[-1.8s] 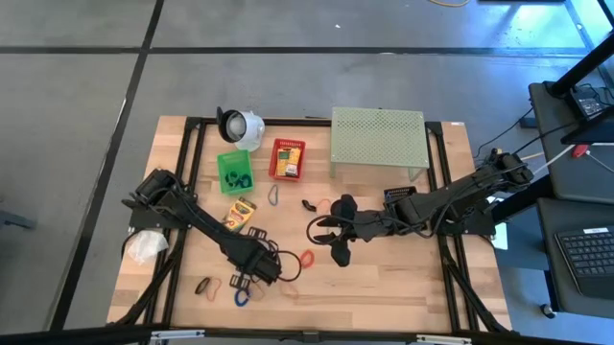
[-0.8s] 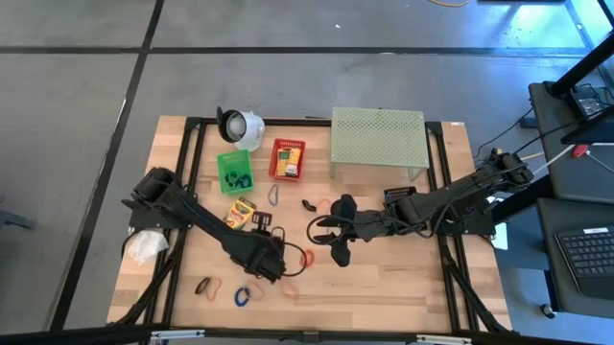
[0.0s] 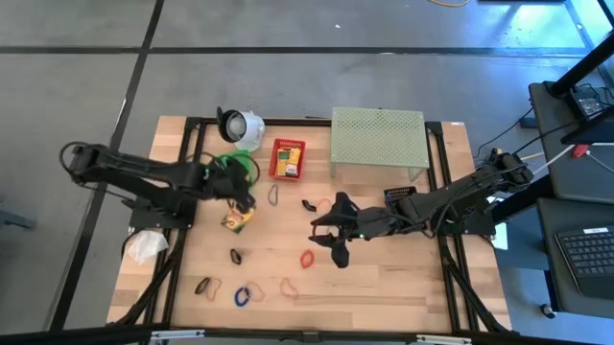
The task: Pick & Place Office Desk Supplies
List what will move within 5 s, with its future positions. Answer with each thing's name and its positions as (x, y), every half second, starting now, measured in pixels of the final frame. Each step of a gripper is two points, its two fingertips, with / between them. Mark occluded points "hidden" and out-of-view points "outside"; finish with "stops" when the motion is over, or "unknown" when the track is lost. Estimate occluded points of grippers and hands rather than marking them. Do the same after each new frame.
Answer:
robot's left gripper: (245, 182)/(245, 182) (238, 170)/(238, 170) (235, 173)/(235, 173) (237, 176)/(237, 176) (237, 175)/(239, 177) (234, 174)/(241, 182) (241, 173)/(248, 182) (242, 196)/(249, 206) (237, 207)/(245, 218) (236, 211)/(244, 222) (247, 223)/(255, 234)

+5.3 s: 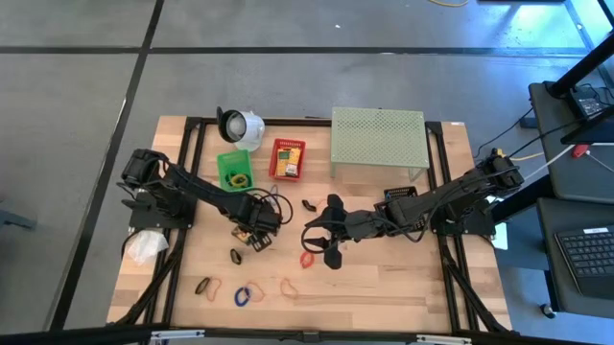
yellow crayon box: (248, 226) (251, 229) (255, 233) (258, 237) (259, 239) stops
robot's left gripper: (251, 224)/(258, 235) (257, 227)/(264, 239) (260, 230)/(266, 242) (261, 233)/(267, 245) (261, 236)/(267, 249) (264, 236)/(268, 249) (265, 234)/(269, 248) (268, 233)/(273, 249) (269, 227)/(276, 243) (274, 227)/(272, 244) (280, 231)/(270, 247)

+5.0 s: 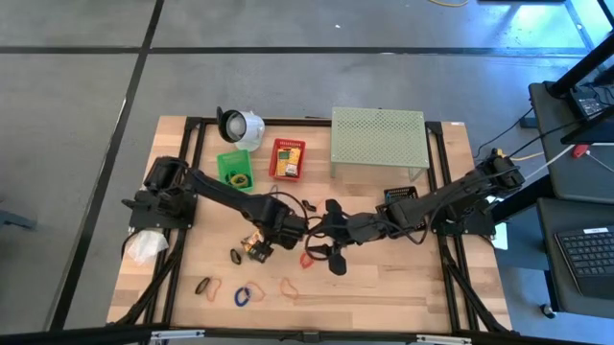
yellow crayon box: (260, 241) (260, 242) (260, 242) (260, 242) (260, 242) (259, 243) (256, 245) (258, 244) (265, 238) (273, 217) (280, 183)
robot's left gripper: (281, 232)/(271, 247) (285, 223)/(275, 236) (283, 224)/(272, 236) (281, 224)/(271, 236) (280, 227)/(270, 236) (276, 230)/(270, 237) (271, 237)/(268, 240) (271, 236)/(271, 236) (274, 232)/(274, 232) (275, 218)/(275, 218) (279, 178)/(279, 178)
robot's right gripper: (305, 249)/(305, 234) (303, 245)/(303, 230) (303, 245)/(302, 230) (314, 232)/(317, 218) (318, 238)/(320, 224) (318, 237)/(321, 223) (320, 235)/(323, 221) (322, 235)/(325, 220) (322, 234)/(325, 220) (335, 224)/(339, 210) (341, 223)/(346, 209)

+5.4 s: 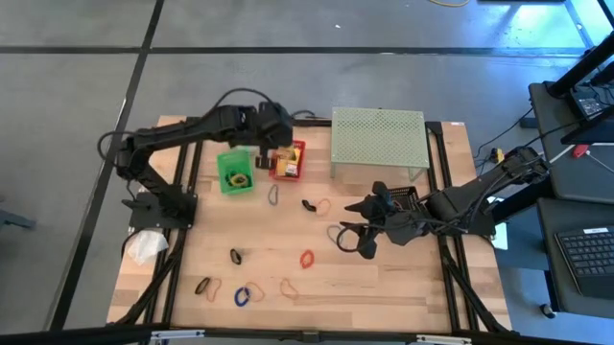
yellow crayon box: (286, 153) (287, 137) (290, 136) (289, 142) (288, 148) (287, 154) (286, 160) stops
robot's left gripper: (280, 137)/(280, 137) (279, 122)/(279, 122) (282, 123)/(282, 123) (283, 127)/(283, 127) (279, 140)/(279, 140) (282, 162)/(282, 162) (280, 157)/(281, 166) (302, 181)/(299, 195) (316, 203)/(310, 215) (311, 205)/(307, 214) (300, 206)/(300, 206)
robot's right gripper: (341, 223)/(345, 209) (341, 223)/(345, 209) (341, 224)/(345, 210) (343, 230)/(347, 216) stops

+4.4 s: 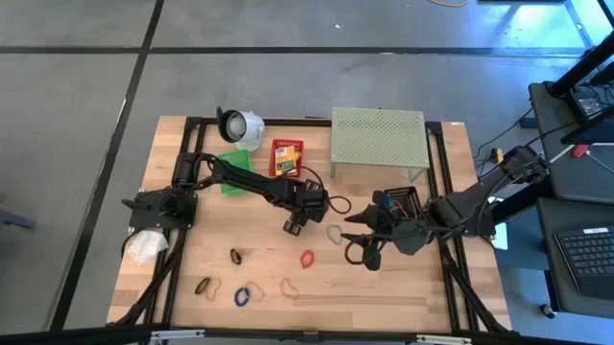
black hair tie: hidden hidden hidden (307, 199) (305, 210) (304, 211) (304, 211) (304, 211) (308, 208) (324, 198) hidden
robot's left gripper: (312, 205)/(307, 215) (300, 204)/(300, 205) (312, 204)/(312, 205) (309, 204)/(309, 204) (307, 214)/(307, 214) (307, 215)/(307, 215) (308, 215)/(308, 215) (307, 217)/(307, 217) (307, 213)/(307, 223) (279, 190)/(281, 203) (267, 187)/(271, 197)
robot's right gripper: (342, 236)/(345, 221) (342, 236)/(345, 222) (340, 227)/(345, 212) (328, 217)/(333, 203) (308, 212)/(313, 198) (304, 213)/(309, 197) (299, 215)/(303, 200) (299, 211)/(299, 210) (301, 210)/(301, 210) (347, 190)/(347, 190) (386, 195)/(386, 195)

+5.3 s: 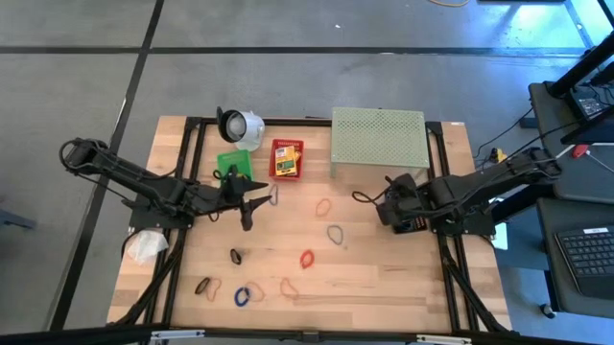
robot's left gripper: (269, 185)/(272, 196) (270, 187)/(273, 198) (270, 187)/(273, 198) (271, 193)/(273, 204) stops
robot's right gripper: (393, 204)/(394, 204) (395, 211)/(395, 210) (391, 206)/(401, 204) (382, 190)/(392, 186) (348, 196)/(353, 190) (340, 214)/(346, 207) (334, 227)/(340, 220) (330, 238)/(336, 230) (334, 234)/(339, 225) (334, 233)/(337, 228) (336, 231)/(336, 230)

